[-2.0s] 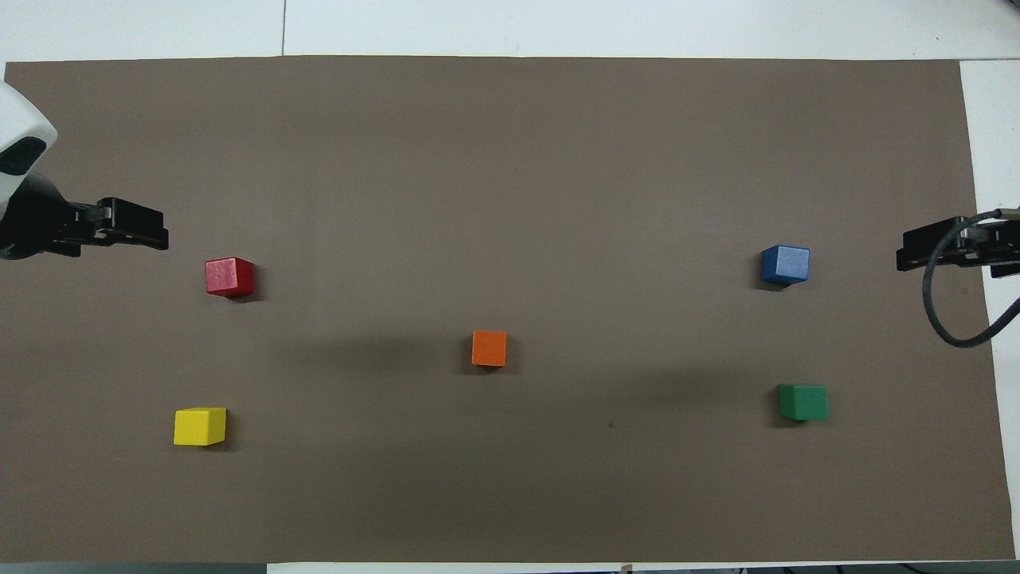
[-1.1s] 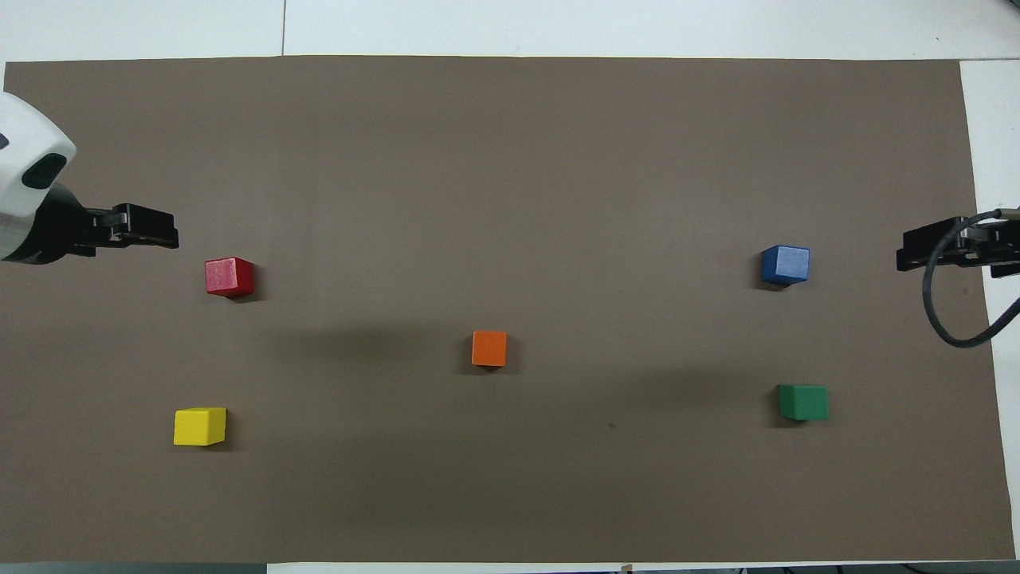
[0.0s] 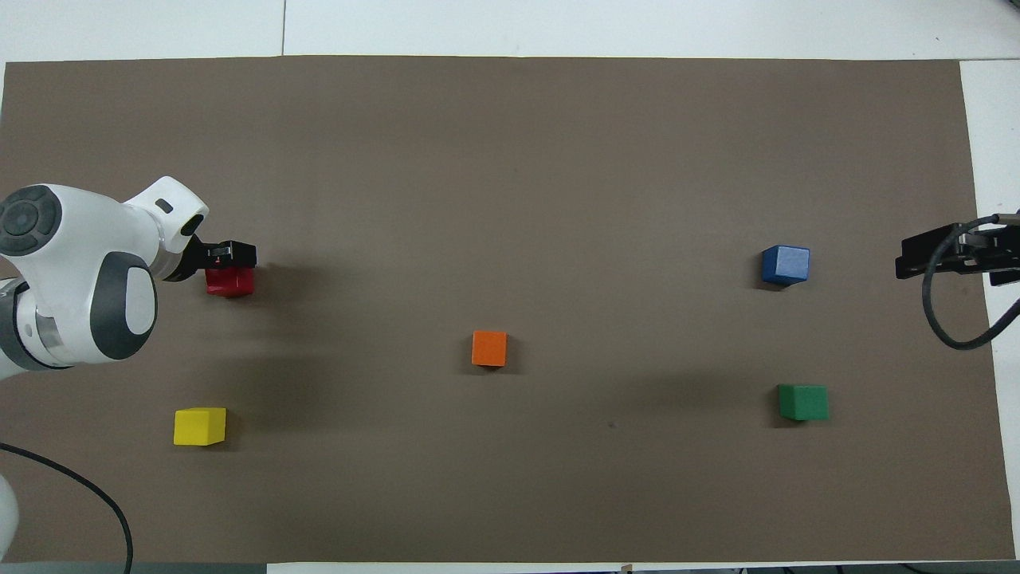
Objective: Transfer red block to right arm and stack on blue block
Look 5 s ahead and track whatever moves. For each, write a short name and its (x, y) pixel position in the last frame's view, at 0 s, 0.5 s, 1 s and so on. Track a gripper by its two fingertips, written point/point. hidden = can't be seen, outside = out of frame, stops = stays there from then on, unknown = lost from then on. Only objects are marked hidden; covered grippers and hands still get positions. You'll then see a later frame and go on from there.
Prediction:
red block: (229, 277) (231, 279) (270, 288) (349, 282) (442, 249) (580, 286) (607, 292) (613, 283) stops
robot's left gripper: (245, 261)/(190, 267) (249, 275)/(215, 280) (295, 273)/(266, 294) (371, 260)/(356, 303) (488, 226)/(493, 272) (599, 262)/(608, 310) (611, 260)/(623, 306) (618, 255)/(632, 299) stops
robot's right gripper: (992, 275)/(904, 268) (989, 279)/(901, 275) (935, 298)/(881, 292) (826, 290)/(820, 281) (709, 274)/(742, 260) (642, 260)/(683, 247) (630, 269)/(669, 255) (617, 281)/(651, 269) (617, 285)/(650, 272) (614, 299)/(659, 287) (595, 290)/(641, 279)

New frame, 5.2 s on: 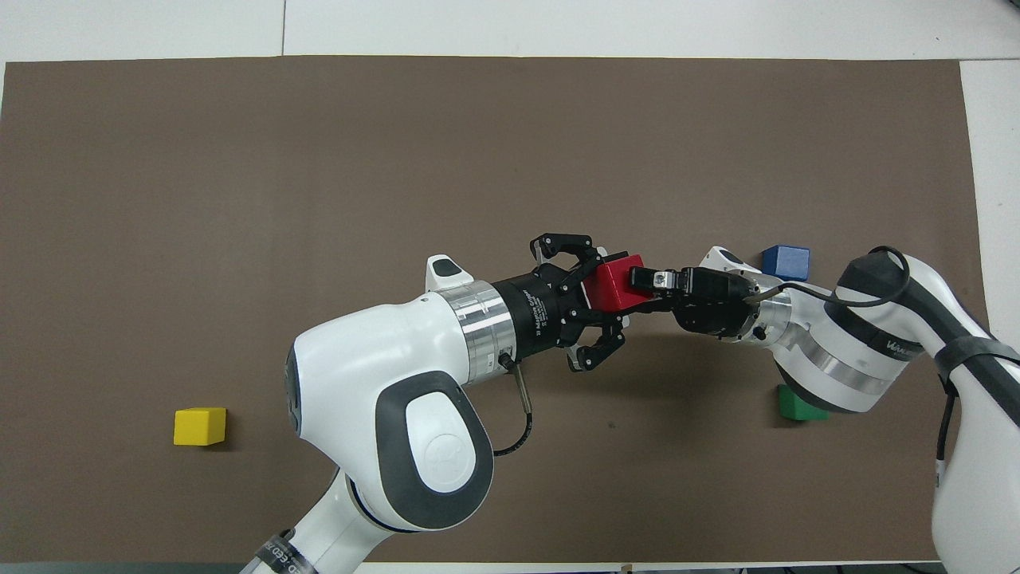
red block: (617, 284) (619, 289) (623, 295) (622, 295) (619, 294) (614, 291) (609, 290) (609, 291) (607, 293) (603, 298) (635, 300)
robot's left gripper: (623, 257)/(639, 301) (627, 263)/(642, 307) (627, 267)/(641, 311) (626, 268)/(641, 311) (625, 266)/(640, 309) (620, 263)/(635, 306) (613, 262)/(629, 304) (617, 260)/(637, 313) (612, 253)/(641, 328) (538, 259)/(568, 332) (417, 221)/(451, 287)
robot's right gripper: (584, 284)/(625, 273) (572, 270)/(612, 258) (573, 274)/(613, 262) (578, 279)/(616, 268) (593, 283)/(630, 273) (593, 282)/(627, 273) (597, 278)/(620, 271) (594, 281)/(615, 275) (587, 283)/(606, 277) (591, 283)/(604, 277) (630, 287)/(630, 279)

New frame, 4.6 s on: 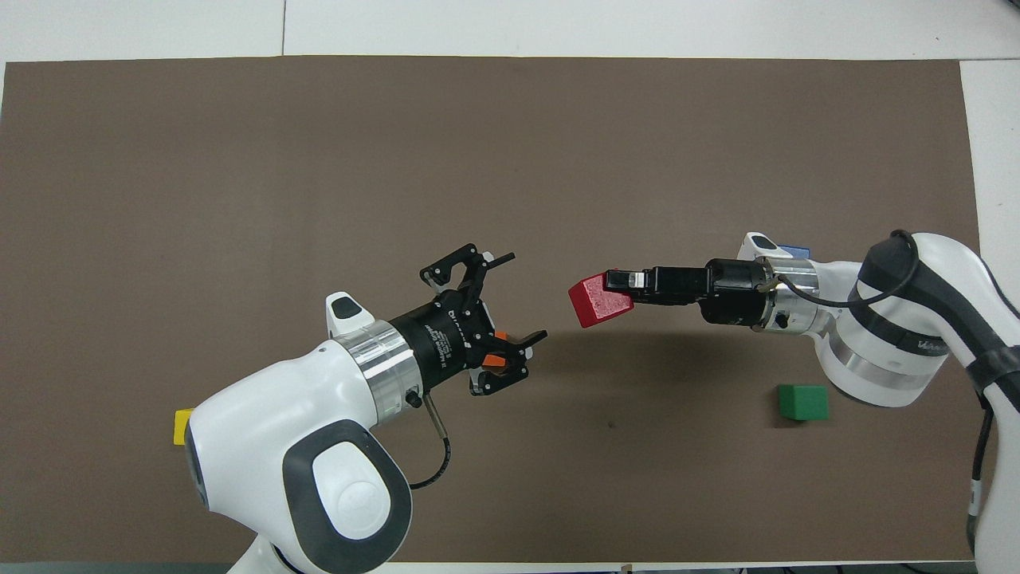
red block: (601, 300) (651, 299) (731, 286) (856, 270) (871, 235) (850, 232) (816, 253) (825, 270) (823, 270) (824, 266) (810, 263)
robot's left gripper: (507, 257)/(538, 328) (392, 206)/(424, 272) (320, 151)/(322, 219) (234, 173)/(194, 226) (198, 253)/(126, 278) (173, 280)/(94, 286) (178, 293)/(98, 298) (180, 302)/(101, 306) (180, 293)/(98, 297) (157, 266)/(71, 271) (157, 259)/(70, 265)
robot's right gripper: (597, 286)/(606, 280) (655, 287)/(651, 279) (815, 256)/(785, 254) (878, 253)/(838, 257) (896, 215)/(854, 223) (880, 213)/(837, 214) (830, 246)/(791, 245) (849, 259)/(810, 258) (846, 260)/(808, 257) (855, 257)/(815, 252) (845, 251)/(806, 246)

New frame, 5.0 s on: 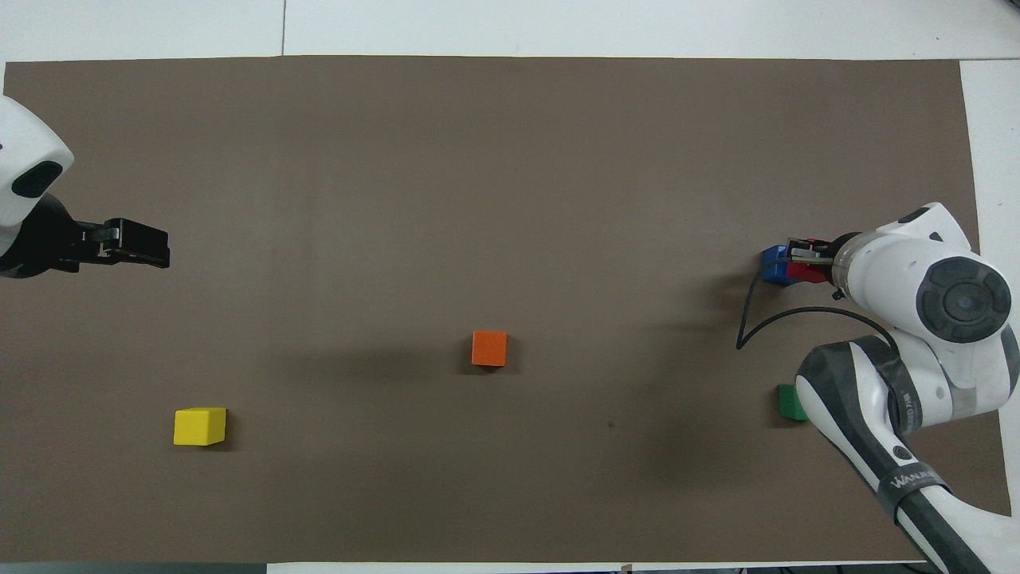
robot's right gripper: (843, 251)/(804, 245) (828, 249)/(790, 243) (832, 249)/(793, 243) (832, 249)/(793, 243) (845, 255)/(783, 244) (851, 253)/(788, 242) (871, 243)/(803, 233) (904, 270)/(828, 268) (956, 265)/(871, 261) stops

